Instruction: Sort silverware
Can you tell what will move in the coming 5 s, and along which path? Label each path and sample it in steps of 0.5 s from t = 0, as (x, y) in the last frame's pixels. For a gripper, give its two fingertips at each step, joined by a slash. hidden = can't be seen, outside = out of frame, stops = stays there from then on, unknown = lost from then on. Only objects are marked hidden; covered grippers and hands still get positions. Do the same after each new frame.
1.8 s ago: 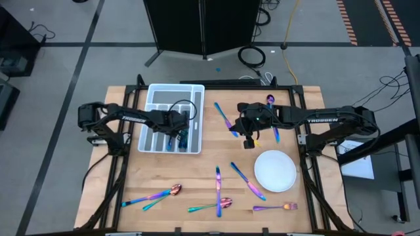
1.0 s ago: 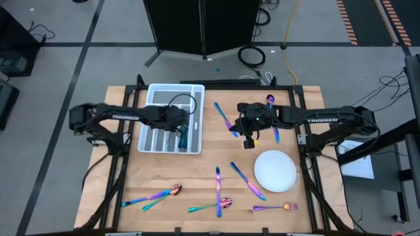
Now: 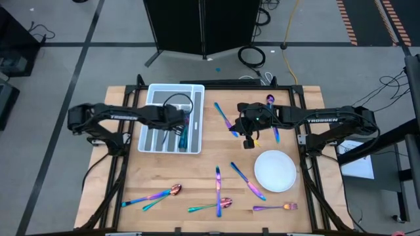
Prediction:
iridescent spoon with teal handle: (169, 126) (175, 127) (180, 128) (181, 128) (180, 128) (175, 128) (172, 130) stops
robot's left gripper: (171, 123)/(171, 123) (169, 124)/(169, 124) (174, 124)/(174, 124) (176, 124)/(176, 124) (175, 115)/(175, 115) (177, 115)/(177, 115) (176, 116)/(176, 116) (178, 112)/(178, 112) (178, 136)/(178, 136) (179, 147)/(179, 148) (179, 144)/(178, 149)
robot's right gripper: (229, 130)/(229, 130) (229, 130)/(229, 130) (229, 130)/(229, 130) (229, 130)/(229, 130) (229, 130)/(229, 130) (229, 130)/(229, 130) (229, 130)/(229, 130) (234, 129)/(234, 129) (257, 113)/(257, 113) (264, 108)/(268, 107) (266, 109)/(270, 108)

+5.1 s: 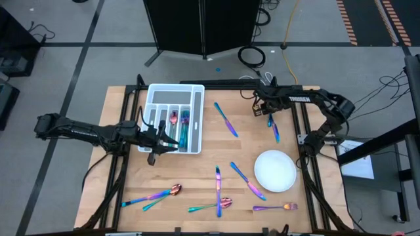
iridescent spoon with teal handle: (270, 111) (260, 109) (250, 107) (240, 105) (207, 115) (192, 119) (182, 122) (173, 125) (173, 126) (173, 128) (173, 131)
robot's left gripper: (179, 144)/(178, 149) (179, 145)/(178, 150) (179, 144)/(178, 150) (178, 139)/(177, 144) (168, 135)/(167, 140) (165, 133)/(164, 139) (163, 132)/(162, 138) stops
robot's right gripper: (267, 110)/(270, 109) (271, 108)/(271, 108) (266, 105)/(266, 105) (238, 104)/(238, 104) (206, 115)/(206, 115) (176, 119)/(176, 119) (171, 122)/(171, 122) stops

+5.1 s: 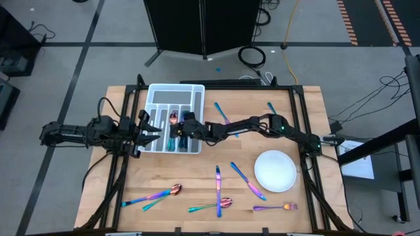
iridescent spoon with green handle: (211, 205) (211, 205) (211, 205) (211, 205) (211, 205) (211, 205) (211, 206) (211, 206) (208, 201) (204, 195) (200, 189)
iridescent knife: (219, 191) (219, 191) (219, 191) (219, 191) (219, 191) (218, 191) (218, 191) (218, 192) (219, 185) (221, 174) (223, 166)
robot's left gripper: (161, 131)/(160, 137) (161, 133)/(160, 138) (161, 143)/(159, 149) (176, 151)/(174, 156) (182, 163)/(180, 169) stops
robot's right gripper: (170, 124)/(173, 124) (170, 121)/(173, 119) (212, 156)/(213, 152) (226, 183)/(228, 178) (212, 202)/(211, 197) (211, 205)/(210, 200) (211, 209)/(208, 201) (213, 209)/(211, 205) (206, 205)/(206, 205) (200, 195)/(200, 195) (198, 188)/(198, 188)

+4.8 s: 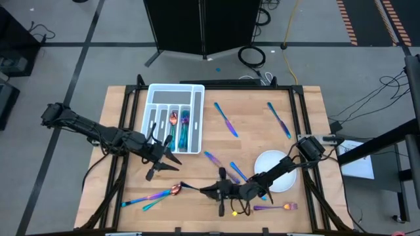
iridescent spoon with green handle: (201, 191) (198, 184) (194, 165) (186, 153) (178, 141) (172, 131) stops
robot's left gripper: (182, 165)/(179, 170) (180, 163)/(177, 169) (170, 145)/(170, 150) (168, 140)/(168, 145) (167, 133)/(168, 138) (168, 135)/(169, 139) (168, 134)/(170, 139) (169, 135)/(170, 140) stops
robot's right gripper: (200, 190)/(200, 190) (197, 187)/(197, 187) (197, 162)/(197, 162) (191, 140)/(191, 140) (182, 125)/(182, 125) (177, 129)/(177, 129) (174, 132)/(174, 132) (174, 132)/(172, 132) (174, 132)/(171, 131) (174, 123)/(171, 121) (187, 122)/(186, 117)

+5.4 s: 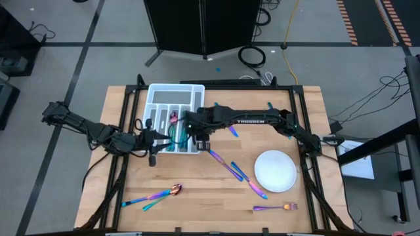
robot's right gripper: (199, 135)/(199, 130) (215, 147)/(216, 142) (228, 157)/(230, 152) (263, 176)/(267, 174) (267, 212)/(268, 207) (276, 217)/(276, 211) (275, 212)/(274, 206) (271, 208)/(270, 202) (272, 213)/(271, 207) (272, 208)/(272, 202) (271, 208)/(271, 205)

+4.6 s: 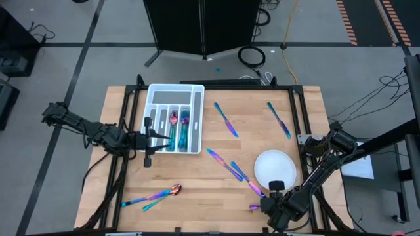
iridescent fork with purple handle: (272, 205) (272, 205) (268, 205) (250, 189) (224, 162) (208, 149) (201, 148) (199, 147) (200, 145) (197, 141) (184, 138)
robot's left gripper: (172, 139)/(172, 145) (172, 139)/(172, 145) (172, 139)/(172, 145) (172, 139)/(172, 145) (178, 142)/(178, 146) (189, 152)/(190, 154) (197, 156)/(197, 158) (197, 157)/(196, 159) (196, 159)/(196, 159) (196, 149)/(196, 149) (177, 158)/(177, 158)
robot's right gripper: (272, 208)/(272, 202) (272, 207)/(272, 206) (271, 207)/(271, 207) (245, 194)/(245, 194) (219, 155)/(219, 155) (209, 151)/(209, 151) (199, 146)/(199, 146) (198, 146)/(198, 146) (198, 147)/(198, 147) (203, 155)/(202, 152) (215, 159)/(212, 153)

